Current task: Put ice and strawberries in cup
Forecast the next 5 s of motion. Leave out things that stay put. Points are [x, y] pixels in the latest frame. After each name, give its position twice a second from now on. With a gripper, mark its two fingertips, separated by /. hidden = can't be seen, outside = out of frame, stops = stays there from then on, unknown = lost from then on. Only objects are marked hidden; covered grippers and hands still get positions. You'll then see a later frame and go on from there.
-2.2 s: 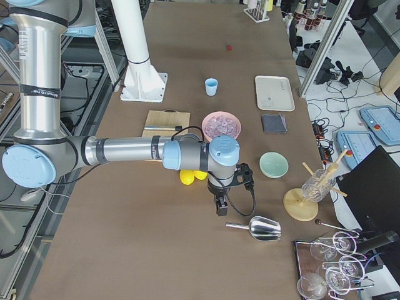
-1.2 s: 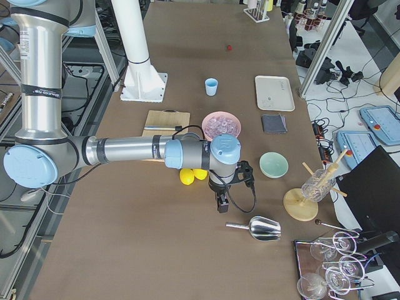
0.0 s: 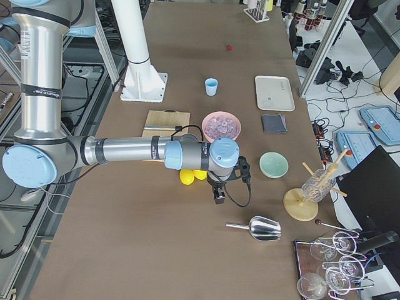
robot's right gripper: [212, 176]/[216, 198] [214, 160]/[216, 181] [216, 142]/[217, 161] [219, 128]/[218, 144] [217, 122]/[215, 135] [215, 124]/[215, 134] [213, 127]/[213, 132] [212, 127]/[212, 133] stops

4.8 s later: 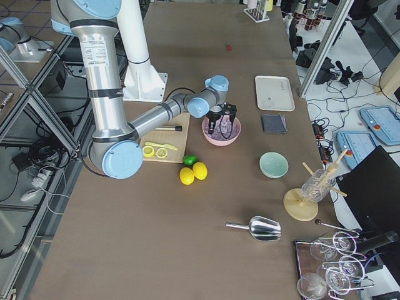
clear ice cube: [211, 132] [211, 133] [211, 132] [213, 119] [215, 106] [217, 94] [215, 89] [212, 84] [211, 80] hidden hidden
robot's right gripper: [211, 129]/[210, 134] [210, 129]/[210, 134] [210, 130]/[210, 134] [210, 128]/[210, 132] [216, 113]/[216, 116] [217, 89]/[216, 92] [214, 80]/[213, 83] [213, 79]/[213, 82] [211, 77]/[210, 80] [214, 75]/[212, 81] [222, 89]/[221, 95]

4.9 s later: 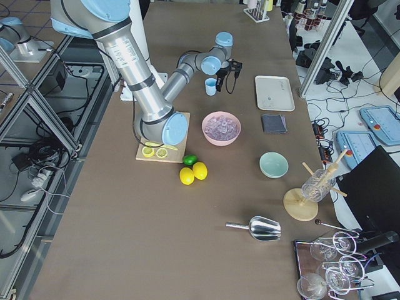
clear ice cube: [218, 132] [218, 132] [218, 132] [218, 132] [218, 132] [218, 132] [218, 132] [218, 132] [218, 131] [217, 124] [212, 105]
robot's right gripper: [221, 84]/[218, 91] [225, 104]/[224, 111] [224, 116]/[223, 124] [227, 121]/[223, 129] [228, 122]/[222, 130] [227, 124]/[222, 132] [225, 124]/[220, 132] [225, 126]/[220, 133] [224, 127]/[220, 133] [224, 123]/[222, 127] [219, 102]/[217, 105]

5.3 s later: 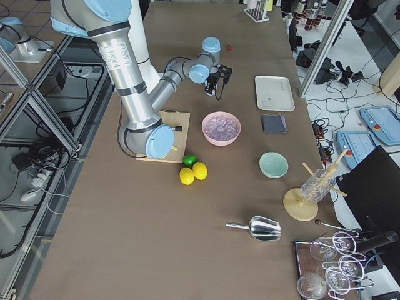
clear ice cube: [209, 94] [204, 85] [204, 82] [206, 79] [207, 83] hidden hidden hidden hidden hidden hidden
robot's right gripper: [213, 91]/[211, 94] [207, 83]/[206, 86] [207, 79]/[206, 82] [209, 77]/[208, 80] [211, 74]/[208, 83] [217, 73]/[213, 85] [220, 79]/[220, 92] [222, 77]/[223, 91] [219, 85]/[222, 99] [213, 106]/[221, 116] [210, 119]/[219, 128]

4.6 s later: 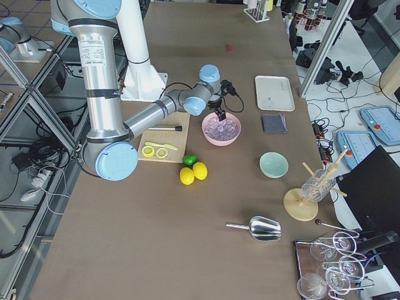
clear ice cube: [212, 135] [212, 135] [212, 135] [212, 135] [211, 136] [211, 136] [210, 136] [210, 137] [211, 127] [212, 117] [213, 106]
robot's right gripper: [212, 110]/[221, 120] [210, 121]/[219, 130] [209, 126]/[217, 134] [208, 129]/[216, 136] [208, 131]/[215, 138] [209, 133]/[214, 138] [209, 133]/[214, 138] [208, 136]/[213, 140] [209, 135]/[213, 138] [212, 125]/[215, 128] [214, 101]/[216, 105]

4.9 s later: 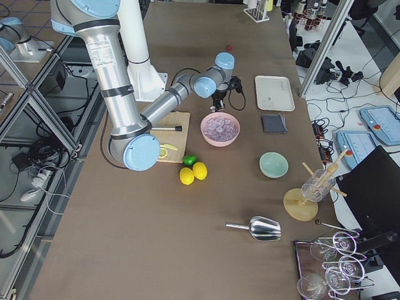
clear ice cube: [213, 109] [212, 97] [210, 86] [210, 79] [212, 80] hidden hidden hidden hidden hidden hidden
robot's left gripper: outside outside outside outside outside outside outside outside [228, 11]/[228, 16] [229, 30]/[229, 36] [230, 39]/[229, 45]
robot's right gripper: [214, 106]/[216, 111] [214, 85]/[214, 89] [210, 77]/[209, 81] [211, 74]/[211, 78] [213, 76]/[212, 80] [215, 74]/[213, 83] [218, 77]/[217, 89] [222, 90]/[223, 102] [221, 111]/[224, 125] [220, 124]/[225, 139] [220, 129]/[224, 144]

